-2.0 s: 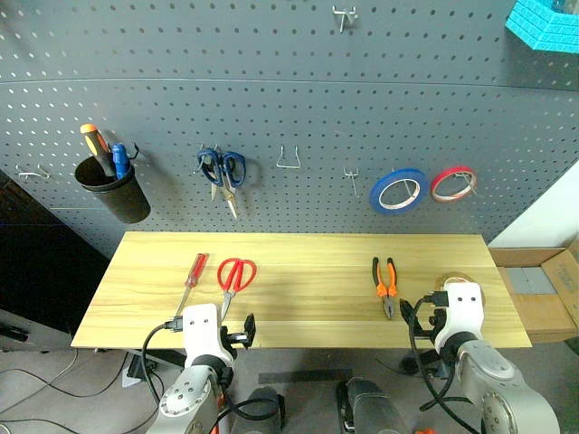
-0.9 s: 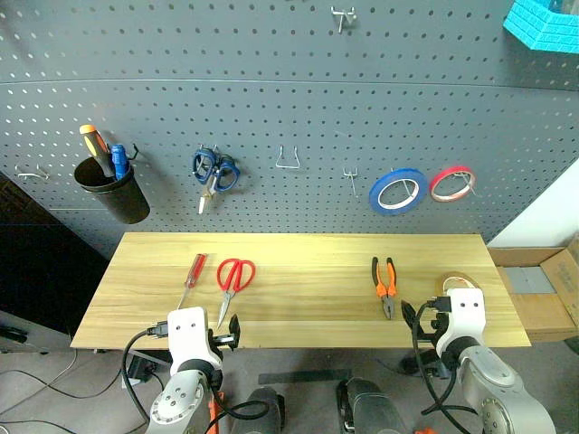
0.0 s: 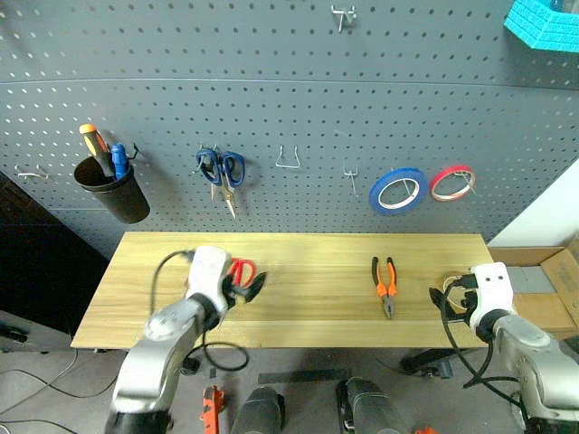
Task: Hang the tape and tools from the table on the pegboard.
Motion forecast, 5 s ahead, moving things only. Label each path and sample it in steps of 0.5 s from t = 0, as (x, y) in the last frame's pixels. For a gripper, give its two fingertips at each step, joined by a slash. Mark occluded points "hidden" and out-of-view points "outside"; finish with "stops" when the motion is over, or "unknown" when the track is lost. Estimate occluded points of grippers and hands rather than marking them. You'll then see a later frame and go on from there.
yellow tape roll: (458, 292) (455, 281) (457, 268) (456, 266) (454, 265) (422, 246) (381, 222) (349, 201) (344, 203) (339, 195) (336, 187)
orange and black pliers: (385, 286) (379, 278) (381, 269) (381, 269) (382, 268) (377, 272) (369, 276) (377, 281) (378, 280) (378, 278) (378, 274)
red-handled scissors: (233, 286) (223, 284) (218, 278) (218, 278) (218, 277) (215, 281) (211, 287) (223, 283) stops
red-handled screwdriver: (190, 283) (178, 286) (173, 279) (173, 278) (173, 278) (172, 283) (171, 290) (180, 287) stops
left gripper: (227, 264)/(267, 272) (361, 249)/(379, 284) (375, 252)/(390, 288) (380, 250)/(394, 287) (385, 247)/(398, 285) (332, 252)/(355, 280) (266, 258)/(299, 274) (269, 230)/(302, 244) (268, 230)/(301, 245) (274, 262)/(299, 290) (282, 271)/(301, 307)
right gripper: (430, 288)/(465, 274) (423, 276)/(456, 260) (417, 272)/(448, 254) (425, 271)/(446, 260) (432, 269)/(445, 267) (399, 260)/(408, 254) (356, 246)/(363, 237) (330, 226)/(336, 216) (327, 225)/(336, 212) (349, 261)/(368, 245) (359, 269)/(380, 249)

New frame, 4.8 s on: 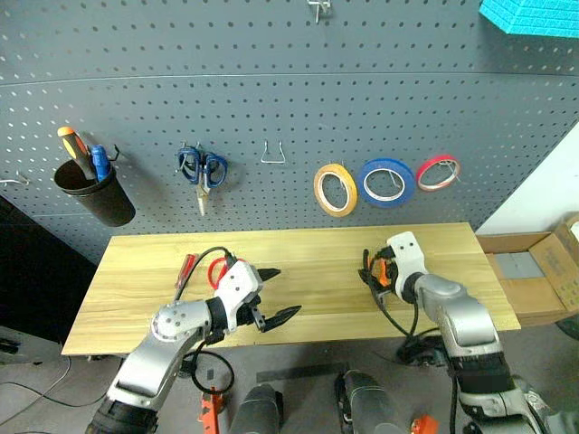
yellow tape roll: (336, 190) (337, 182) (339, 175) (336, 174) (339, 174) (345, 175) (345, 176) (347, 176) (348, 177) (344, 177) (341, 177)
orange and black pliers: (379, 276) (377, 271) (377, 268) (364, 272) (335, 242) (300, 145) (291, 73) (284, 97) (284, 115) (279, 121) (273, 128)
red-handled scissors: (224, 282) (217, 279) (215, 277) (215, 276) (218, 274) (224, 270) (224, 270) (224, 270) (225, 271) (223, 273) (221, 274)
red-handled screwdriver: (182, 285) (175, 281) (171, 278) (169, 278) (173, 274) (179, 270) (180, 270) (180, 270) (181, 271) (178, 273) (176, 274)
left gripper: (280, 271)/(301, 307) (283, 269)/(300, 307) (285, 276)/(303, 313) (280, 277)/(303, 311) (264, 272)/(294, 297) (231, 234)/(272, 247) (219, 183)/(263, 195) (225, 182)/(267, 194) (224, 189)/(265, 201) (207, 228)/(251, 233) (190, 272)/(234, 273)
right gripper: (358, 270)/(381, 253) (359, 267)/(378, 242) (361, 259)/(379, 246) (347, 261)/(364, 244) (319, 233)/(341, 213) (281, 140)/(319, 119) (268, 63)/(314, 42) (263, 90)/(304, 71) (266, 124)/(306, 96) (284, 204)/(313, 165) (295, 292)/(309, 245)

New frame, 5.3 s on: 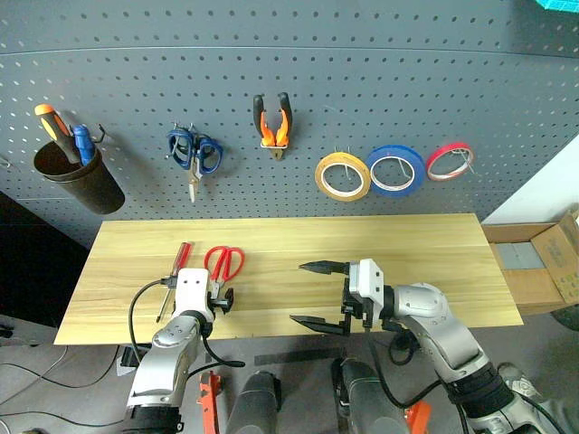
orange and black pliers: (274, 128) (271, 128) (271, 128) (274, 126) (277, 131) (279, 138) (278, 138) (277, 138) (274, 129) (270, 119) (274, 115)
red-handled scissors: (222, 274) (222, 274) (219, 272) (224, 260) (208, 217) (176, 173) (194, 179) (196, 175) (189, 166) (182, 158) (185, 153)
red-handled screwdriver: (176, 274) (175, 274) (175, 274) (176, 273) (179, 274) (181, 278) (181, 278) (180, 278) (176, 275) (172, 271) (169, 264)
left gripper: (187, 286)/(231, 288) (198, 284)/(230, 285) (210, 288)/(216, 288) (214, 279)/(221, 279) (201, 241)/(210, 242) (174, 202)/(183, 202) (184, 210)/(201, 210) (166, 216)/(214, 217) (158, 235)/(202, 237) (149, 255)/(190, 257) (152, 255)/(183, 257)
right gripper: (289, 316)/(299, 266) (282, 307)/(292, 259) (282, 305)/(293, 257) (300, 272)/(317, 227) (297, 234)/(324, 190) (287, 208)/(318, 163) (285, 205)/(317, 161) (286, 210)/(317, 165) (263, 233)/(289, 187) (241, 257)/(262, 208) (247, 252)/(269, 207)

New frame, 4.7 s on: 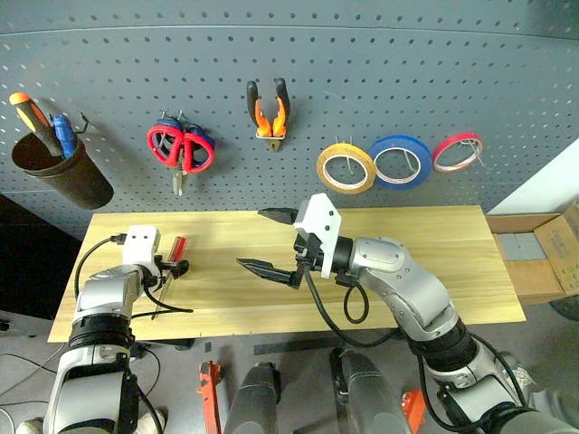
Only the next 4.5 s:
yellow tape roll: (346, 168) (351, 169) (356, 169) (357, 172) (355, 176) (352, 177) (352, 178) (352, 178) (350, 179) (348, 182)
orange and black pliers: (270, 115) (277, 114) (284, 114) (288, 121) (289, 130) (286, 129) stops
red-handled scissors: (181, 155) (187, 153) (194, 151) (201, 155) (208, 162) (204, 163) stops
red-handled screwdriver: (171, 269) (168, 261) (165, 254) (124, 179) (64, 66) (39, 62) (57, 104) (78, 140) (94, 152) (103, 155)
left gripper: (149, 259)/(186, 263) (154, 252)/(180, 253) (158, 244)/(174, 244) (117, 171)/(132, 169) (52, 56)/(72, 53) (28, 50)/(46, 49) (40, 79)/(54, 75) (48, 106)/(74, 100) (47, 136)/(97, 125) (60, 183)/(120, 166)
right gripper: (237, 259)/(258, 212) (253, 248)/(277, 204) (269, 237)/(296, 196) (264, 204)/(299, 168) (245, 159)/(284, 125) (229, 153)/(271, 115) (220, 156)/(262, 117) (219, 161)/(261, 122) (260, 183)/(300, 145) (320, 211)/(356, 178)

